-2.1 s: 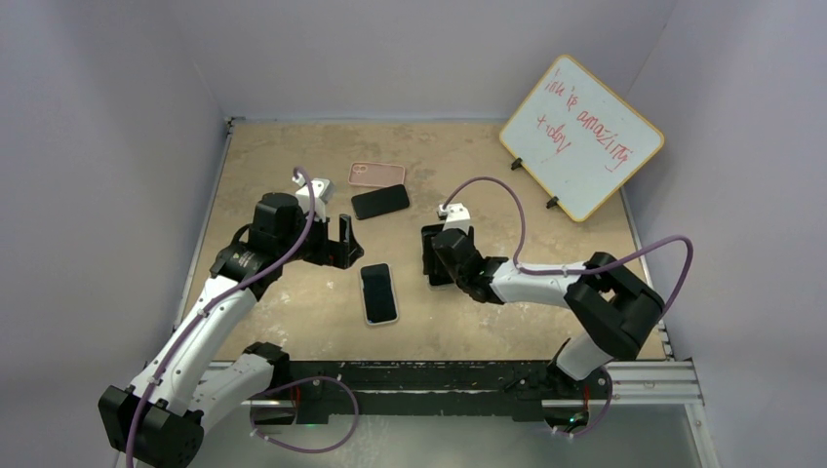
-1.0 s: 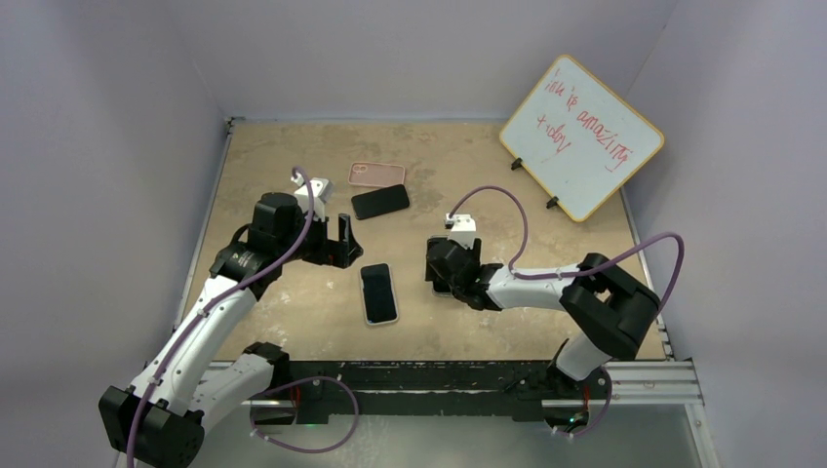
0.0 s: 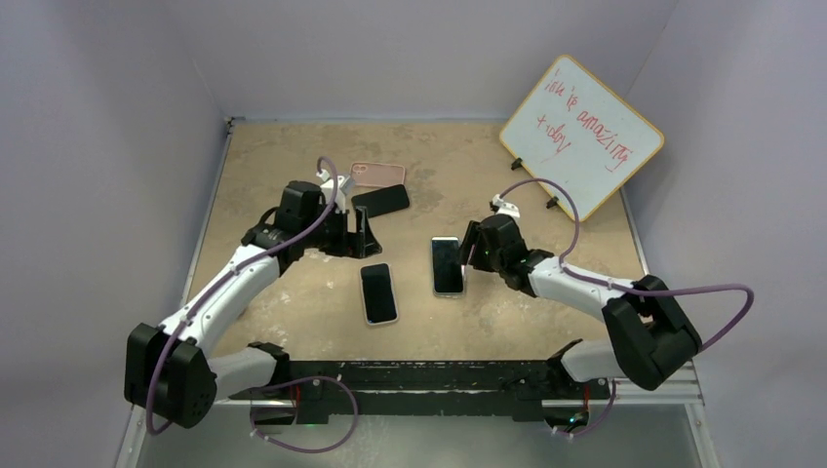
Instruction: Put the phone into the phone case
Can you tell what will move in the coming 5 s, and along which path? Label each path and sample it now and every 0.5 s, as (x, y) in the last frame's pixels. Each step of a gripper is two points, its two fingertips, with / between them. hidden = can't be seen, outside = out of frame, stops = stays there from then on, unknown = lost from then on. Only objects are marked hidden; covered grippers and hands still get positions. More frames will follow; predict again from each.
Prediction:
glossy black phone: (447, 266) (447, 266) (441, 269) (438, 271) (439, 273) (439, 273) (439, 273) (437, 275) (433, 274) stops
clear phone case: (447, 268) (447, 268) (441, 271) (438, 273) (439, 274) (439, 274) (439, 275) (437, 276) (433, 276) stops
robot's left gripper: (355, 245)/(381, 248) (373, 248)/(394, 249) (392, 258)/(407, 258) (414, 249)/(424, 249) (426, 250)/(430, 250) (425, 255)/(436, 255) (424, 263)/(430, 263) (424, 266)/(428, 266) (418, 268)/(423, 267) stops
robot's right gripper: (456, 253)/(478, 257) (450, 254)/(471, 257) (443, 258)/(456, 259) (445, 261)/(454, 262) (446, 261)/(453, 263) (446, 263)/(456, 264) (449, 269)/(461, 271) (440, 263)/(451, 268) (438, 260)/(445, 266) (436, 252)/(441, 260) (433, 250)/(438, 257)

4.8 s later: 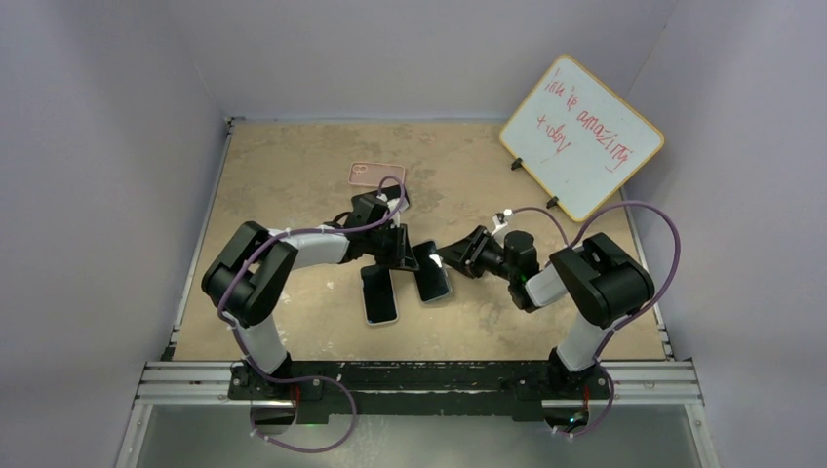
glossy black phone: (430, 271) (430, 270) (426, 276) (426, 282) (427, 286) (428, 288) (426, 287) (424, 290) (430, 292) (432, 283) (427, 276)
clear phone case: (430, 273) (430, 272) (426, 278) (426, 283) (427, 288) (428, 289) (426, 288) (424, 291) (430, 293) (432, 285) (427, 277)
robot's left gripper: (414, 268)/(419, 268) (413, 270)/(416, 269) (413, 270)/(416, 270) (412, 274)/(419, 273) (417, 279)/(420, 279) (415, 280)/(421, 278) (414, 279)/(423, 275) (417, 279)/(426, 275) (420, 283)/(427, 280) (413, 261)/(429, 255) (392, 234)/(407, 239)
robot's right gripper: (435, 252)/(440, 259) (431, 251)/(438, 257) (433, 265)/(439, 269) (436, 274)/(445, 278) (439, 281)/(451, 287) (430, 276)/(441, 285) (431, 272)/(439, 281) (422, 277)/(428, 285) (433, 285)/(436, 288) (437, 274)/(438, 275) (430, 262)/(430, 262)

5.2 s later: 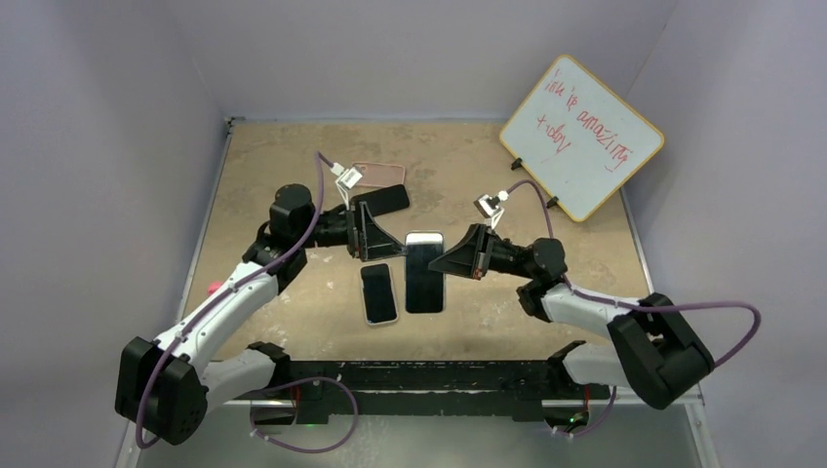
glossy black phone: (424, 273) (418, 277) (417, 277) (417, 268) (416, 258) (414, 255) (413, 252) (411, 245) stops
clear phone case: (424, 273) (418, 277) (417, 277) (417, 268) (416, 258) (414, 255) (413, 252) (411, 245) stops
robot's left gripper: (399, 242)/(407, 249) (410, 245)/(412, 251) (414, 247)/(415, 247) (411, 247)/(415, 248) (408, 262)/(409, 262) (407, 263)/(408, 263) (407, 264)/(410, 264) (409, 262)/(410, 262) (407, 253)/(408, 253) stops
robot's right gripper: (428, 264)/(428, 263) (421, 267)/(420, 268) (420, 267)/(418, 268) (420, 256)/(420, 256) (418, 245)/(418, 245) (417, 246)/(417, 246) (417, 239)/(417, 240) (416, 243)/(417, 246) (418, 266)/(419, 267) stops

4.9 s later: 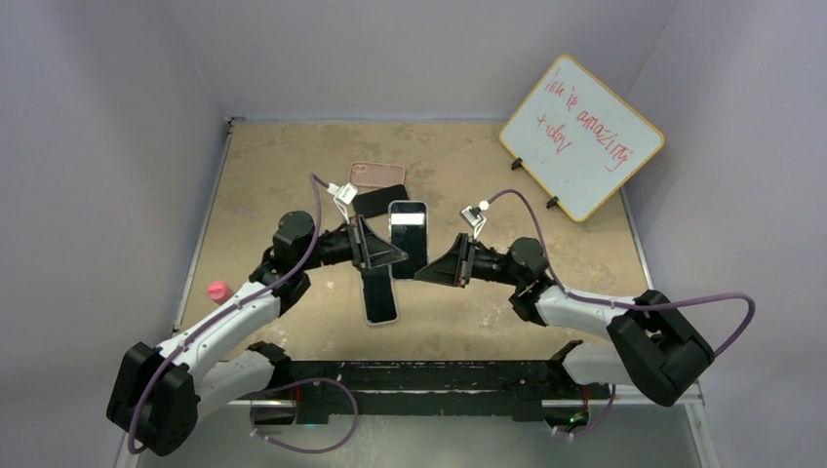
glossy black phone: (408, 240) (408, 253) (408, 257) (410, 255) (412, 253) (412, 258) (412, 272) (418, 285) (422, 293) (425, 300) (425, 300)
clear phone case: (408, 240) (408, 253) (408, 257) (410, 255) (412, 253) (412, 258) (412, 272) (418, 285) (422, 294) (425, 301) (425, 301)
robot's left gripper: (405, 254)/(406, 254) (405, 270)/(406, 270) (401, 272)/(404, 273) (399, 274)/(402, 275) (399, 276)/(400, 277) (393, 270)/(399, 272) (397, 252)/(403, 253) (373, 236)/(390, 240) (338, 231)/(371, 242) (328, 228)/(362, 239) (319, 225)/(355, 235)
robot's right gripper: (415, 273)/(415, 273) (415, 260)/(416, 259) (413, 253)/(413, 253) (415, 253)/(415, 253) (417, 249)/(417, 249) (416, 254)/(417, 254) (416, 270)/(416, 270) (421, 282)/(421, 282) (424, 293)/(425, 293) (424, 293)/(433, 296) (420, 256)/(444, 263)

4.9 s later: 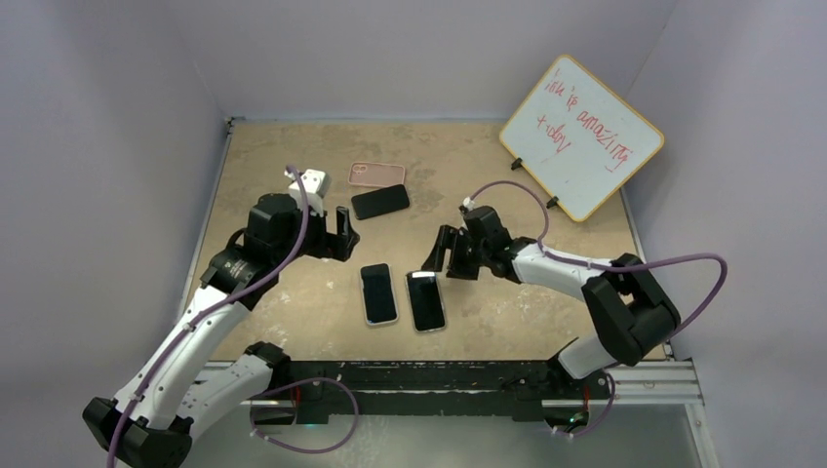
pink phone case: (377, 175) (377, 175) (377, 175) (377, 175) (377, 175) (380, 175) (402, 178) (434, 199) (450, 226) stops
black phone: (380, 202) (380, 202) (380, 202) (380, 202) (380, 202) (381, 202) (390, 206) stops
robot's left gripper: (322, 226)/(357, 236) (308, 221)/(346, 229) (307, 221)/(345, 229) (308, 221)/(345, 229) (309, 221)/(347, 230) (308, 221)/(346, 230) (307, 220)/(345, 229) stops
robot's right gripper: (424, 267)/(446, 273) (411, 195)/(431, 199) (399, 167)/(414, 168) (405, 158)/(419, 153) (401, 169)/(411, 164) (402, 168)/(403, 167) (429, 173)/(429, 173) (464, 204)/(464, 204) (468, 238)/(476, 239) (435, 215)/(465, 213) (393, 197)/(420, 192)

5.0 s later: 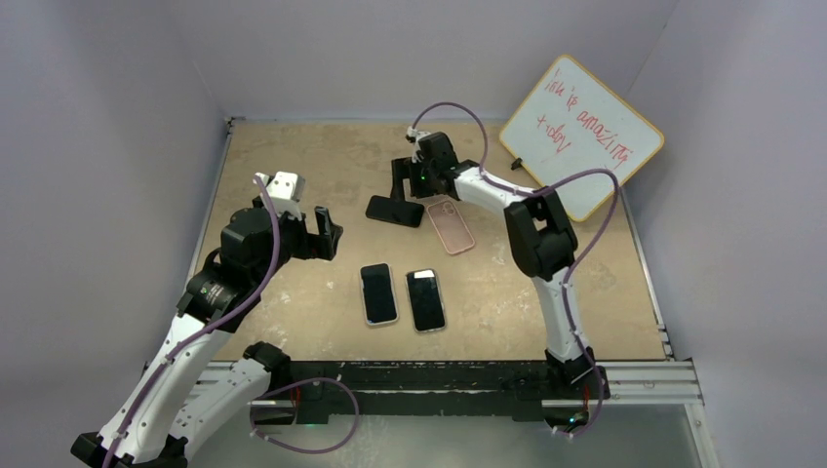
black phone: (394, 211) (394, 211) (395, 223) (399, 231) (403, 232) (404, 233) (404, 233) (402, 233) (399, 233) (411, 227) (438, 216)
robot's right gripper: (393, 196)/(419, 191) (366, 203)/(389, 194) (350, 230)/(365, 219) (370, 245)/(383, 236) (377, 224)/(404, 216) (388, 231)/(417, 223) (390, 233)/(416, 226) (391, 233)/(415, 226) (387, 236)/(411, 229) (387, 230)/(412, 223) (422, 216)/(447, 207)

